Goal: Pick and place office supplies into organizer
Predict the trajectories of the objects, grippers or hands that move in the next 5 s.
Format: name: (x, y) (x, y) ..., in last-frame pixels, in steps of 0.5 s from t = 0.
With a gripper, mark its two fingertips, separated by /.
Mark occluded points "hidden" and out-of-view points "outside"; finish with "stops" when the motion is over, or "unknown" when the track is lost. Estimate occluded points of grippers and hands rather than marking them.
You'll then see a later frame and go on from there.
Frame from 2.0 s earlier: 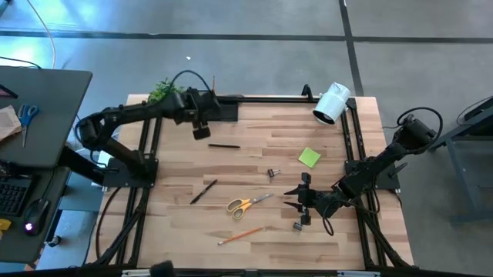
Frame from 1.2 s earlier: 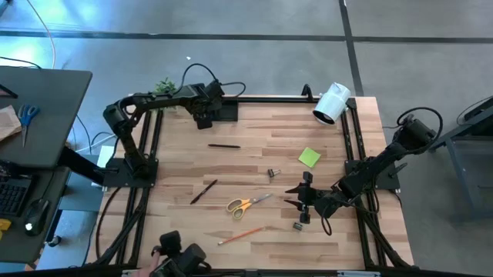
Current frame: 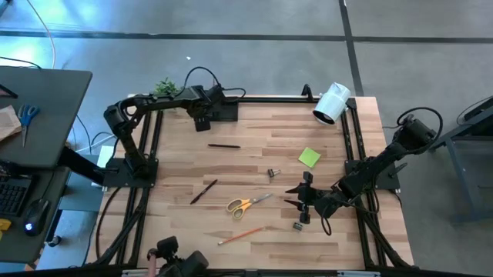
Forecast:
robot's left gripper: (198, 104)/(200, 116) (195, 125)/(197, 133) (218, 166)/(218, 170) (228, 171)/(228, 175) (226, 179)/(225, 183) (227, 173)/(227, 177) (232, 173)/(232, 177) (233, 178)/(232, 183) (232, 183)/(231, 187) stops
robot's right gripper: (284, 200)/(285, 193) (284, 201)/(285, 193) (278, 200)/(279, 193) (268, 177)/(268, 171) (268, 176)/(266, 163) (271, 179)/(268, 168) (274, 175)/(270, 164) (270, 179)/(267, 169) (270, 180)/(268, 173) (271, 180)/(267, 169) (274, 178)/(271, 167)

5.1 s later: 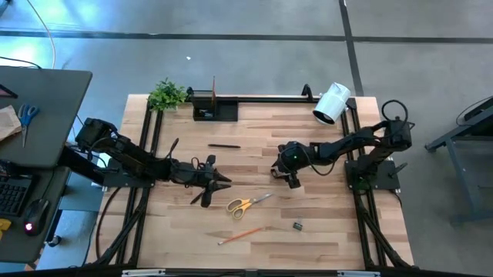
black binder clip: (273, 173) (273, 173) (266, 168) (248, 154) (230, 137) (214, 117) (205, 106) (204, 109) (204, 112) stops
robot's left gripper: (231, 182)/(231, 186) (231, 182)/(231, 186) (231, 182)/(231, 186) (227, 180)/(227, 184) (217, 164)/(217, 169) (213, 165)/(213, 170) (211, 166)/(210, 171) (210, 167)/(210, 172) (209, 168)/(209, 173) (210, 169)/(209, 173) (214, 171)/(213, 175)
robot's right gripper: (275, 178)/(272, 167) (274, 178)/(272, 169) (270, 175)/(269, 169) (248, 157)/(248, 149) (225, 143)/(225, 136) (209, 115)/(210, 108) (202, 105)/(205, 99) (204, 99)/(208, 93) (216, 108)/(218, 101) (250, 136)/(251, 133) (267, 147)/(268, 146)

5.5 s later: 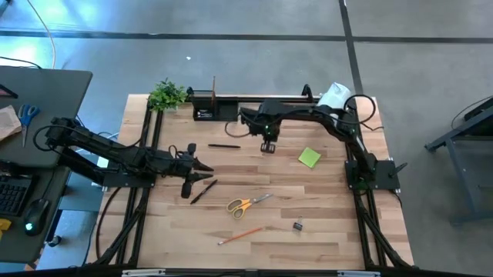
black pen: (203, 192) (203, 192) (203, 192) (203, 192) (203, 192) (203, 192) (204, 191) (210, 189) (221, 187) (226, 186) (230, 185)
robot's left gripper: (213, 171)/(213, 176) (213, 172)/(213, 176) (214, 172)/(214, 176) (210, 178)/(210, 182) (206, 189)/(207, 192) (206, 183)/(207, 187) (210, 180)/(210, 183) (214, 182)/(214, 183) (225, 181)/(225, 183) stops
robot's right gripper: (272, 140)/(272, 140) (272, 158)/(273, 158) (282, 180)/(282, 179) (276, 180)/(276, 180) (270, 185)/(270, 185) (267, 185)/(267, 185) (264, 181)/(264, 181) (260, 176)/(260, 176) (254, 182)/(254, 181) (238, 186)/(238, 179) (232, 183)/(231, 177)

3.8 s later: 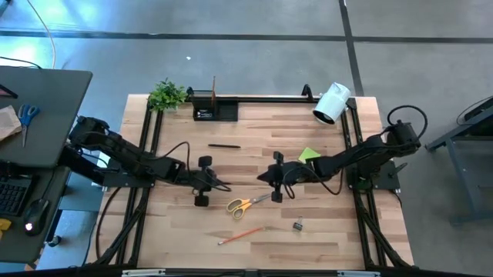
black pen: (219, 187) (224, 186) (229, 185) (233, 184) (235, 183) (238, 181) (248, 159) (261, 157) (266, 162) stops
robot's left gripper: (220, 183)/(220, 184) (226, 181)/(226, 181) (227, 179)/(227, 180) (228, 179)/(228, 180) (228, 180)/(228, 181) (230, 178)/(230, 179) (236, 166)/(236, 167) (250, 148)/(250, 149) (260, 153)/(258, 165) (260, 159)/(258, 167) (259, 162)/(259, 163)
robot's right gripper: (257, 179)/(257, 178) (244, 180)/(245, 176) (233, 182)/(233, 175) (232, 182)/(231, 177) (231, 180)/(231, 178) (234, 176)/(234, 176) (252, 158)/(252, 157) (271, 162)/(271, 161) stops

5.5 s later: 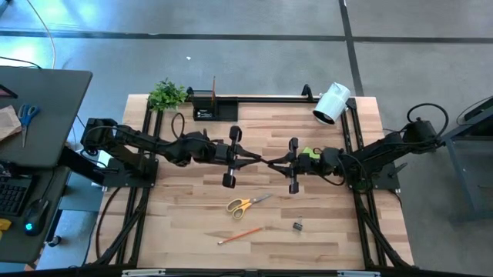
black pen: (264, 162) (265, 160) (257, 147) (248, 133) (239, 121) (219, 99) (207, 87) (207, 90) (207, 92) (206, 93) hidden
robot's left gripper: (260, 159)/(260, 159) (261, 157)/(261, 157) (256, 145)/(256, 145) (252, 133)/(252, 133) (240, 121)/(240, 122) (216, 83)/(216, 83) (210, 78)/(210, 79) (208, 79)/(209, 79) (209, 82)/(209, 83) (208, 89)/(208, 90) (206, 96)/(208, 98)

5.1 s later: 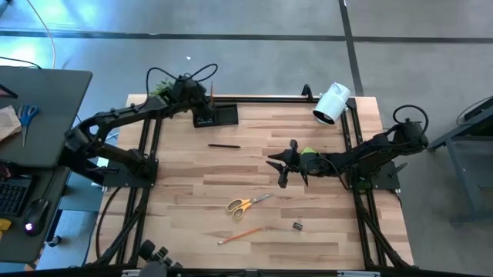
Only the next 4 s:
robot's left gripper: (205, 96)/(208, 99) (207, 100)/(211, 105) (199, 109)/(204, 114) (201, 106)/(205, 111) (203, 104)/(208, 109) (204, 104)/(209, 109) (205, 109)/(210, 114) (207, 114)/(211, 119) (220, 119)/(220, 125)

